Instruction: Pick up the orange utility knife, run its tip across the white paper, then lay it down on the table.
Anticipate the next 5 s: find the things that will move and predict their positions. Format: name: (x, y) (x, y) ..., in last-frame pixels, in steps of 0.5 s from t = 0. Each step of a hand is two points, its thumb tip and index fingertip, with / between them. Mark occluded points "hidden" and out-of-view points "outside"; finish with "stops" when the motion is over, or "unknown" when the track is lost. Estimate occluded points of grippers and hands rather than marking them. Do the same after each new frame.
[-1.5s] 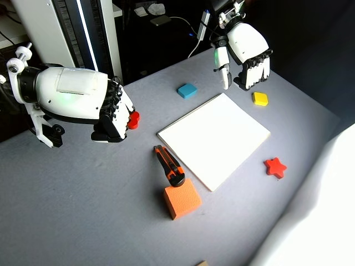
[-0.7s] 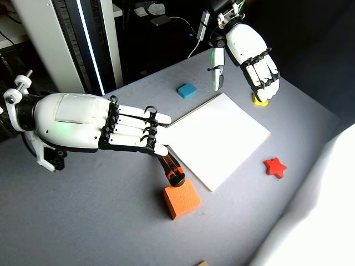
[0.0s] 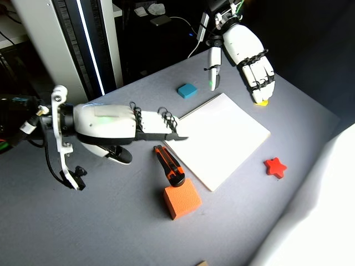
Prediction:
orange and black utility knife: (169, 166) (169, 166) (169, 166) (169, 166) (170, 166) (170, 165) (170, 165) (157, 162) (156, 161) (158, 164) (163, 160)
left robot hand: (129, 161)/(184, 123) (140, 164)/(191, 129) (150, 168)/(199, 136) (160, 171)/(206, 141) (164, 172)/(210, 142) (165, 172)/(207, 151) (164, 172)/(193, 163) (164, 171)/(172, 167) (165, 170)/(170, 167) (165, 174)/(171, 170) (170, 172)/(176, 168)
right robot hand: (212, 90)/(258, 103) (211, 91)/(255, 104) (209, 92)/(252, 105) (207, 93)/(250, 107) (206, 94)/(249, 108) stops

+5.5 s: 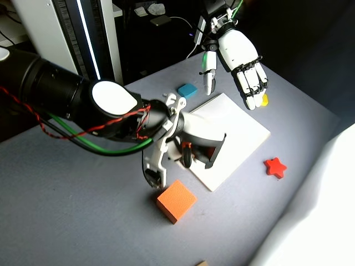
orange and black utility knife: (187, 145) (192, 141) (197, 138) (200, 139) (203, 147) (201, 150) (191, 142) (180, 135) (159, 152) (153, 168) (145, 176)
orange foam cube: (176, 202) (176, 202) (176, 202) (176, 202) (174, 203) (173, 206) (173, 205) (174, 205) (176, 205) (183, 206) (186, 207)
left robot hand: (187, 161)/(200, 155) (194, 162)/(205, 153) (200, 162)/(209, 151) (204, 166)/(211, 152) (206, 171)/(213, 159) (204, 173)/(212, 163) (193, 162)/(202, 154) (181, 151)/(192, 146) (164, 159)/(174, 163) (162, 169)/(173, 179) (158, 159)/(170, 175)

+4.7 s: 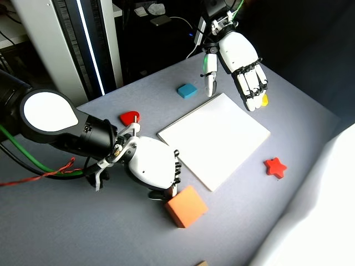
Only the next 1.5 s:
orange and black utility knife: (150, 174) (142, 177) (135, 179) (129, 181)
left robot hand: (161, 172)/(172, 185) (156, 150)/(168, 168) (151, 127)/(163, 152) (146, 109)/(159, 139)
right robot hand: (210, 96)/(251, 111) (207, 97)/(243, 109) (204, 97)/(236, 107) (202, 98)/(230, 106)

